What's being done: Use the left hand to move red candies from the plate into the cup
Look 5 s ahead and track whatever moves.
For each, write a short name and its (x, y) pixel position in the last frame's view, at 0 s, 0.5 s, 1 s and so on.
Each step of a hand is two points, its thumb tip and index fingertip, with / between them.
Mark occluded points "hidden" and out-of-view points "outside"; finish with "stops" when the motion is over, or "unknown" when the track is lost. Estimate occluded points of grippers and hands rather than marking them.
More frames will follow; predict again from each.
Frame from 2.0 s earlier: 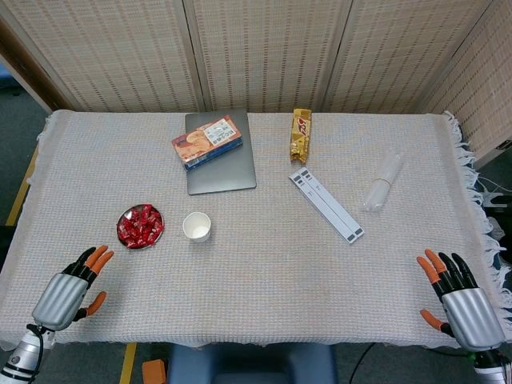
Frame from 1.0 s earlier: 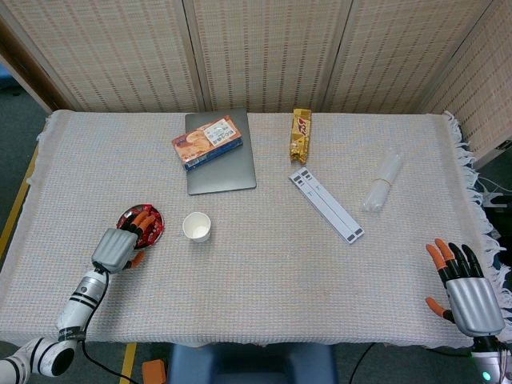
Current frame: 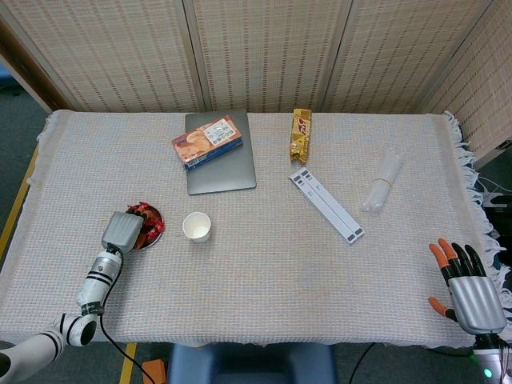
red wrapped candy: (145, 210) (144, 210) (145, 208) (158, 207) (177, 239) (186, 286) stops
red wrapped candy: (147, 221) (143, 222) (141, 219) (152, 217) (175, 220) (193, 228) (199, 232) stops
left robot hand: (144, 235)/(152, 214) (143, 231)/(147, 216) (142, 227)/(145, 213) (154, 223)/(158, 207) (176, 225)/(182, 208) (192, 231)/(200, 216) (189, 240)/(199, 222) (170, 269)/(182, 247) (164, 301)/(177, 276) (179, 302)/(190, 281) (185, 296)/(191, 280)

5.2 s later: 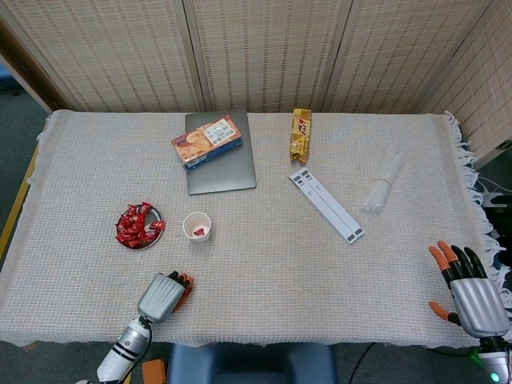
white paper cup: (197, 227) (197, 227) (197, 227) (197, 227) (197, 227) (197, 227) (197, 227) (197, 228) (191, 232) (155, 244) (135, 254)
red wrapped candy: (186, 288) (179, 269) (188, 234) (198, 227) (198, 226) (198, 226) (198, 226) (199, 227) (194, 231) (157, 242) (136, 252)
red wrapped candy: (199, 232) (199, 232) (199, 232) (199, 232) (199, 232) (199, 232) (199, 232) (199, 232) (193, 235) (156, 246) (136, 256)
left robot hand: (187, 294)/(192, 280) (180, 273)/(184, 260) (190, 238)/(193, 224) (199, 233)/(205, 214) (194, 239)/(205, 212) (188, 246)/(202, 211) (196, 240)/(209, 206) (197, 241)/(209, 209) (191, 243)/(203, 213) (154, 254)/(163, 224) (134, 265)/(140, 235)
right robot hand: (430, 302)/(430, 247) (432, 302)/(434, 247) (434, 298)/(436, 243) (435, 297)/(439, 242) (434, 298)/(437, 243) (433, 299)/(435, 244) (435, 298)/(438, 243) (435, 298)/(438, 243) (434, 298)/(437, 244) (432, 300)/(434, 245) (429, 301)/(430, 246)

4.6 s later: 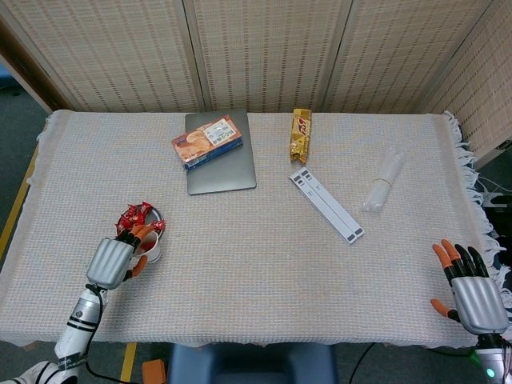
white paper cup: (146, 246) (132, 256) (129, 264) (129, 271) (131, 275) stops
red wrapped candy: (148, 244) (134, 254) (132, 262) (132, 270) (135, 274) stops
red wrapped candy: (147, 248) (133, 258) (131, 266) (131, 274) (133, 280) stops
left robot hand: (146, 257)/(154, 226) (131, 267)/(137, 238) (130, 275)/(135, 245) (130, 283)/(136, 252) (131, 290)/(139, 255) (131, 283)/(138, 244) (137, 258)/(144, 219) (140, 241)/(151, 207) (134, 241)/(145, 212) (132, 240)/(139, 219) (132, 238)/(138, 223)

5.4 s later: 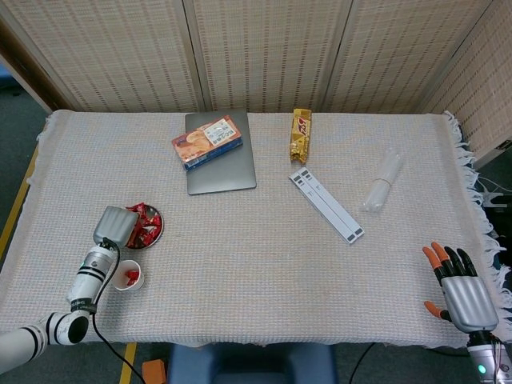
red wrapped candy: (133, 230) (125, 246) (115, 270) (126, 279) stops
left robot hand: (134, 235)/(139, 220) (128, 251)/(132, 234) (118, 273)/(122, 258) (126, 279)/(137, 257) (134, 259)/(146, 231) (133, 242)/(145, 209) (129, 240)/(139, 213) (128, 243)/(135, 221) (128, 242)/(134, 224) (128, 243)/(133, 226) (127, 245)/(130, 230)

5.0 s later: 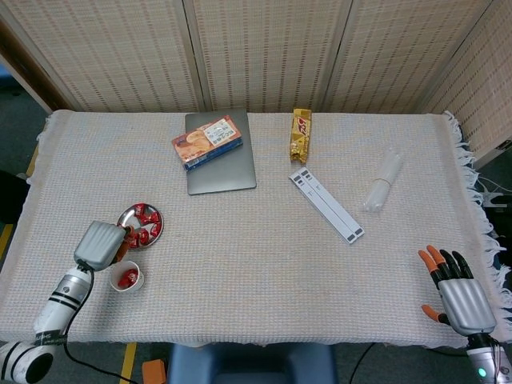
red wrapped candy: hidden (119, 270) (128, 271) (130, 270) (133, 271) (135, 269) (132, 269) stops
left robot hand: (127, 245)/(130, 230) (121, 272)/(126, 257) (126, 274)/(132, 259) (129, 273)/(134, 258) (130, 276)/(138, 259) (133, 277)/(145, 253) (129, 272)/(143, 240) (117, 263)/(128, 230) (101, 251)/(109, 221) (107, 255)/(118, 226) (107, 254)/(113, 235)

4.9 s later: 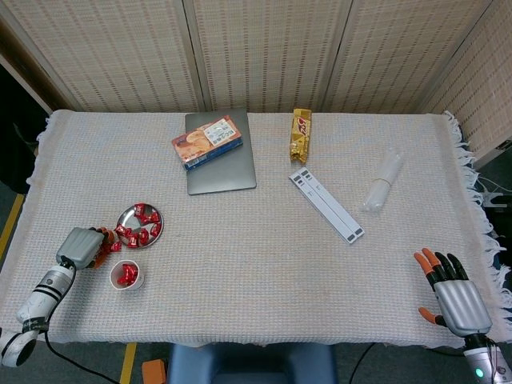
red wrapped candy: (106, 242) (107, 244) (108, 246) (109, 247) (112, 244) (117, 258) (123, 268) (126, 270) stops
red wrapped candy: (114, 246) (116, 248) (117, 250) (118, 250) (119, 248) (126, 260) (133, 269) (138, 270) (157, 260) (178, 248) (178, 248)
left robot hand: (106, 254)/(113, 234) (108, 255)/(114, 237) (109, 255)/(114, 238) (110, 255)/(114, 239) (113, 254)/(117, 236) (119, 267)/(123, 248) (126, 276)/(130, 256) (130, 276)/(135, 258) (130, 275)/(136, 259) (132, 275)/(141, 254) (134, 274)/(149, 244)

